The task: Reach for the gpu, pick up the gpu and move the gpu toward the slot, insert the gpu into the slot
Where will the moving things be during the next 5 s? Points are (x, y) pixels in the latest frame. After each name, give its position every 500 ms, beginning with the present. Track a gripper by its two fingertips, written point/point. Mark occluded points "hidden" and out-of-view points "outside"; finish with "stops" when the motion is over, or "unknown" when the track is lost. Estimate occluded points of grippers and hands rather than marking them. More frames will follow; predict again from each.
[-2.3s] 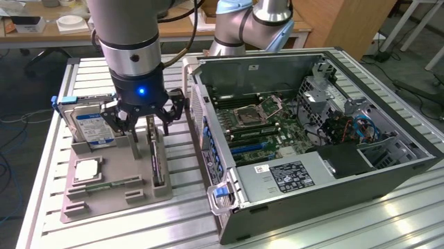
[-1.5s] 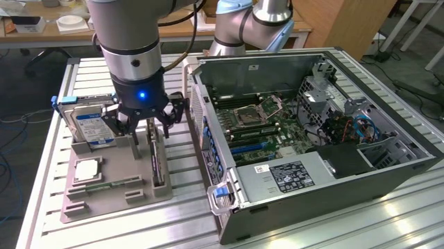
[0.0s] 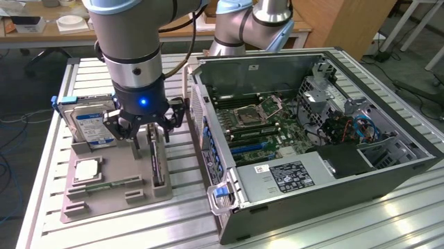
gripper: (166, 141)/(139, 148) (166, 143)/(140, 149) (166, 143)/(140, 149) (166, 143)/(140, 149) (167, 146)/(141, 152) (167, 148)/(141, 154) (167, 150)/(142, 156) (167, 152)/(142, 156) (168, 153)/(142, 158) stops

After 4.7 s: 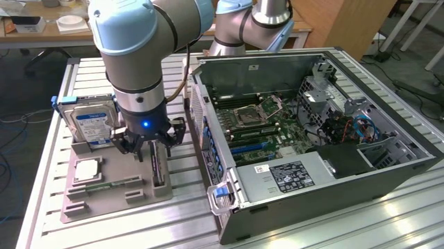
gripper: (168, 156)/(143, 160) (168, 156)/(143, 160) (165, 157)/(147, 160) (163, 157)/(148, 160) (160, 158)/(152, 160) (160, 158)/(152, 160) (160, 158)/(152, 160) (160, 158)/(152, 160) (160, 157)/(152, 159) stops

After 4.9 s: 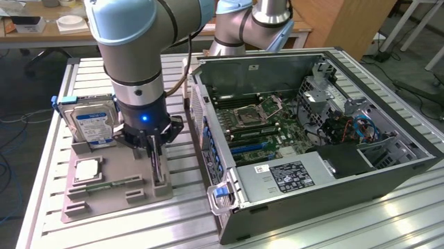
graphics card: (155, 149) (154, 148) (154, 147) (154, 146) (154, 145) (154, 144) (154, 143) (153, 141) (153, 140) stops
gripper: (159, 154)/(151, 156) (159, 153)/(151, 155) (159, 152)/(151, 153) (159, 150)/(150, 152) (158, 149)/(150, 151) (158, 149)/(150, 150) (158, 148)/(150, 149) (158, 146)/(150, 148) (158, 145)/(149, 147) stops

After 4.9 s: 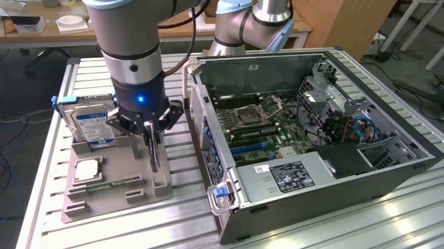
graphics card: (153, 138) (153, 136) (152, 135) (152, 133) (152, 132) (152, 130) (151, 129) (151, 127) stops
gripper: (157, 143)/(149, 144) (157, 142)/(149, 143) (157, 140)/(148, 142) (157, 139)/(148, 141) (157, 138)/(148, 139) (156, 136)/(148, 138) (156, 134)/(147, 136) stops

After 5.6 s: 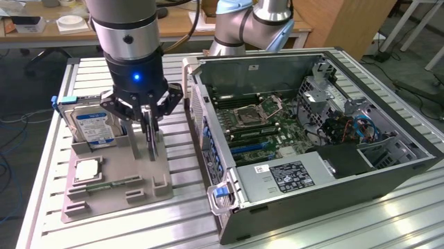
graphics card: (150, 123) (150, 121) (149, 119) (149, 117) (149, 115) (149, 113) (148, 112) (148, 110) (148, 108) stops
gripper: (155, 130)/(146, 132) (155, 129)/(146, 131) (155, 127)/(146, 129) (155, 125)/(145, 126) (154, 123)/(145, 124) (154, 121)/(145, 122) (154, 119)/(144, 121) (154, 118)/(144, 119) (153, 116)/(144, 117) stops

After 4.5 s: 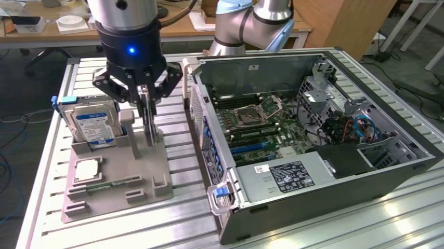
graphics card: (148, 107) (147, 105) (147, 103) (147, 101) (147, 101) (146, 100) (146, 99) (146, 98) (146, 96) (146, 93) (146, 91)
gripper: (153, 115)/(143, 116) (153, 113)/(143, 115) (153, 112)/(143, 113) (152, 110)/(143, 111) (152, 109)/(142, 110) (152, 107)/(142, 108) (152, 106)/(142, 108) (152, 108)/(142, 109) (152, 106)/(141, 107) (151, 104)/(141, 105) (151, 102)/(141, 103)

